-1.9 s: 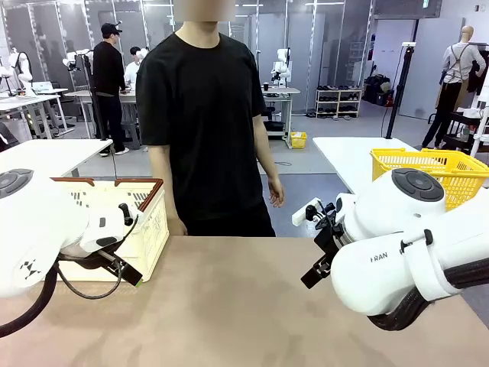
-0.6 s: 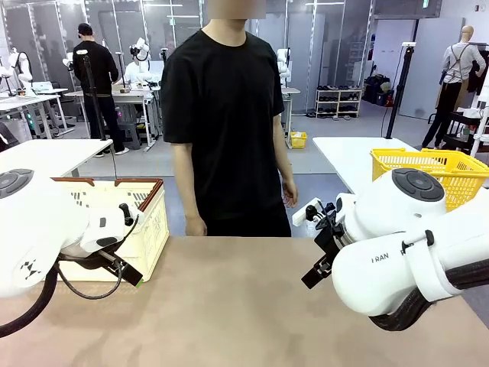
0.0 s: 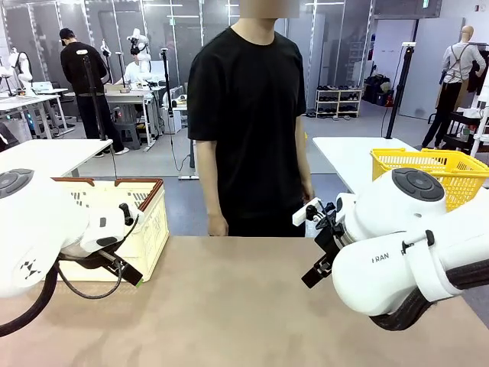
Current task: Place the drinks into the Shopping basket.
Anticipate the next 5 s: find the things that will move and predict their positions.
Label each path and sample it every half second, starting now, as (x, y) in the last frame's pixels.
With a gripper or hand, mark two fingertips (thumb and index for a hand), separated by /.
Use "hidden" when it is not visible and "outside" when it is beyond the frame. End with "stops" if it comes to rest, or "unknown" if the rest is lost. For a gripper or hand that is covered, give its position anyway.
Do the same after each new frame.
hand on the left: (227, 233)/(222, 242) (246, 233)/(241, 240) (255, 232)/(252, 238) (261, 232)/(257, 238) (274, 229)/(270, 236) (309, 209)/(309, 216) (345, 190)/(348, 197) (400, 145)/(401, 155) (384, 144)/(389, 159) (369, 143)/(377, 163) (368, 189)/(374, 206)
hand on the right: (303, 201)/(308, 208) (318, 204)/(320, 211) (324, 203)/(326, 209) (323, 203)/(324, 209) (324, 202)/(325, 209) (325, 202)/(326, 208) (325, 201)/(327, 207) (326, 199)/(328, 206) (326, 199)/(327, 206) (325, 199)/(327, 206) outside
robot's left gripper: (138, 282)/(113, 265) (128, 247)/(95, 233) (127, 231)/(90, 216) (127, 239)/(91, 223) (102, 267)/(68, 255) (89, 285)/(56, 276) (89, 288)/(56, 280) stops
robot's right gripper: (333, 262)/(308, 282) (353, 227)/(319, 245) (363, 211)/(326, 230) (361, 218)/(325, 237) (368, 258)/(336, 272) (375, 286)/(342, 295) (380, 283)/(347, 291) stops

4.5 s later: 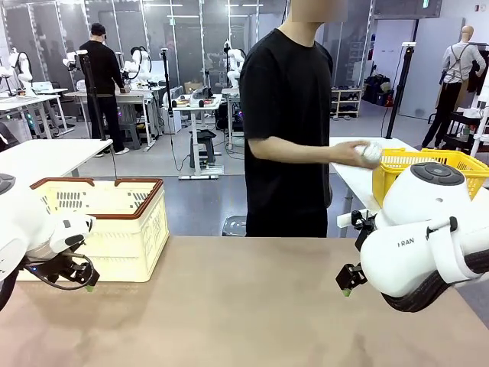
green drink can: (367, 153) hidden hidden hidden (400, 278) stops
green and white Chilsung can: hidden hidden hidden hidden hidden hidden hidden hidden (334, 140) (297, 157) (261, 173)
hand on the left: (369, 143)/(377, 163) (368, 189)/(374, 206) (367, 236)/(371, 249) (325, 245)/(326, 255) (269, 232)/(265, 239) (261, 231)/(256, 239) (276, 208)/(274, 216) (292, 186)/(292, 193) (294, 171)/(297, 179) (276, 169)/(283, 178) (258, 167)/(268, 177)
hand on the right: (325, 199)/(327, 206) outside outside outside (336, 188)/(338, 192) (388, 143)/(400, 141) (376, 137)/(387, 142) (363, 131)/(375, 142) (343, 140)/(353, 154) (311, 174)/(318, 185) (278, 208)/(282, 215)
robot's right gripper: (380, 285)/(346, 293) (380, 285)/(346, 293) (380, 285)/(346, 293) (380, 285)/(346, 293) (382, 278)/(348, 286) (413, 241)/(376, 253) (430, 237)/(391, 248) (434, 249)/(396, 257) (430, 247)/(395, 255) (418, 255)/(386, 261) (417, 264)/(385, 270)

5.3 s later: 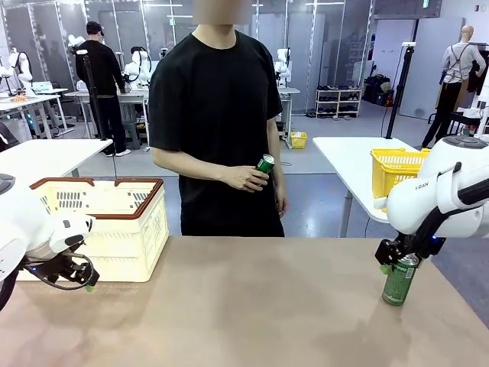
green drink can: (400, 278) (401, 279) (402, 280) (390, 271) (335, 261) (268, 265) (242, 275) (237, 286) stops
robot's right gripper: (413, 267)/(386, 271) (404, 271)/(395, 273) (410, 270)/(390, 274) (398, 261)/(378, 266) (339, 247)/(324, 259) (275, 249)/(262, 265) (244, 260)/(233, 275) (236, 272)/(225, 287) (240, 267)/(225, 291) (245, 266)/(231, 292) (270, 259)/(259, 285)

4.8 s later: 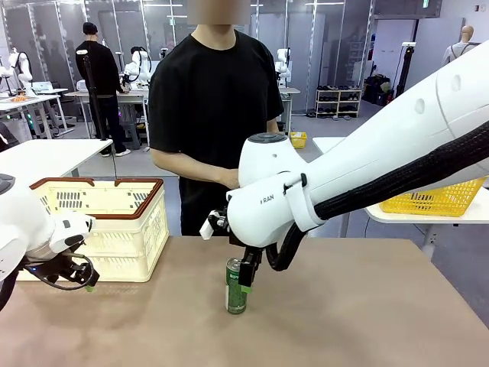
green and white Chilsung can: hidden (261, 177) (261, 179) (262, 179) (264, 186) (266, 193) (267, 211) (268, 231) (267, 249) (264, 257) (261, 264)
hand on the left: (254, 170)/(267, 179) (255, 171)/(267, 180) (256, 173)/(268, 180) (257, 173)/(269, 181) (258, 180)/(271, 189) (260, 187)/(272, 197) (260, 201)/(272, 214) (260, 218)/(271, 235) (260, 230)/(269, 249) (262, 224)/(266, 236) (261, 226)/(258, 233)
hand on the right: outside (277, 209)/(282, 216) (279, 210)/(282, 218) (279, 210)/(283, 218) (279, 210)/(283, 218) (280, 210)/(283, 217) (280, 208)/(283, 216) (281, 206)/(284, 215) (284, 204)/(287, 212) (296, 200)/(298, 207) (313, 199)/(313, 205)
robot's left gripper: (89, 288)/(56, 280) (89, 288)/(55, 280) (89, 289)/(55, 281) (89, 289)/(55, 281) (95, 287)/(62, 279) (102, 246)/(70, 236) (85, 243)/(62, 224) (114, 267)/(98, 241) (186, 265)/(171, 238) (196, 263)/(181, 238) (141, 283)/(128, 255)
robot's right gripper: (256, 263)/(245, 290) (313, 258)/(303, 283) (396, 263)/(383, 286) (418, 267)/(402, 287) stops

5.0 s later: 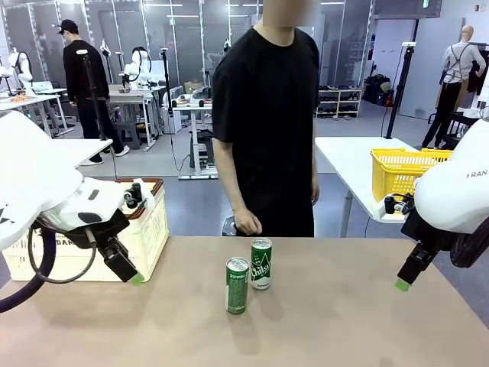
blue Pocari Sweat can: hidden hidden hidden hidden (400, 131) (332, 165) (294, 183) (277, 190) (272, 191) stops
hand on the left: (261, 226)/(258, 233) (270, 230)/(267, 237) (266, 229)/(261, 236) (261, 228)/(256, 235) (255, 228)/(251, 234) (256, 215)/(251, 220) (236, 215)/(231, 220) (203, 224)/(198, 230) (196, 227)/(192, 234) stops
hand on the right: (313, 199)/(313, 205) (322, 200)/(322, 206) (406, 154)/(424, 154) (403, 135)/(416, 140) (400, 115)/(408, 126) (341, 158)/(342, 172) (306, 181)/(304, 195) (287, 192)/(284, 203) (283, 194)/(280, 204) (272, 196)/(278, 201) (270, 196)/(278, 200)
robot's left gripper: (141, 283)/(128, 255) (135, 280)/(120, 255) (155, 288)/(140, 262) (212, 270)/(195, 246) (213, 271)/(196, 246) (228, 271)/(212, 246) (248, 264)/(233, 239) (253, 265)/(239, 241) (250, 274)/(236, 250) (250, 284)/(236, 260) (248, 287)/(237, 267)

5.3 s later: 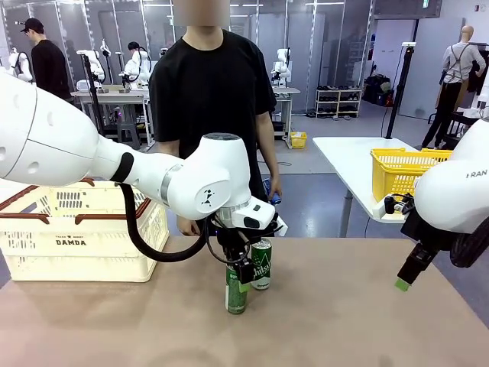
green drink can: (237, 286) (236, 286) (233, 257) (230, 222) (228, 197) (204, 183) (175, 173) (138, 165) (67, 170) (39, 179) (40, 180)
blue Pocari Sweat can: (270, 191) (274, 192) (284, 192) (292, 188) (297, 181) (308, 183) (321, 186) (329, 187) (313, 178) (306, 176) (313, 177)
hand on the left: (199, 229)/(194, 236) (202, 228)/(197, 236) (211, 230)/(206, 238) (241, 212)/(239, 221) (283, 178)/(288, 190) (285, 188)/(288, 199) (277, 208)/(277, 217) (275, 217)/(273, 225) (299, 181)/(303, 191) (298, 174)/(305, 183) (257, 215)/(255, 222)
hand on the right: (270, 196)/(279, 200) (274, 196)/(282, 201) (284, 199)/(292, 202) (294, 190)/(301, 198) (302, 174)/(308, 188) (313, 174)/(319, 190) (325, 177)/(332, 193) (331, 179)/(340, 194) (310, 169)/(330, 180) (300, 168)/(322, 178) (306, 169)/(327, 181)
robot's left gripper: (245, 285)/(238, 272) (243, 282)/(239, 276) (244, 263)/(236, 249) (237, 207)/(228, 192) (237, 188)/(227, 173) (237, 192)/(228, 177) (213, 180)/(203, 167) (143, 160)/(129, 152) (78, 161)/(60, 159) (49, 172)/(29, 171) (50, 174)/(30, 172)

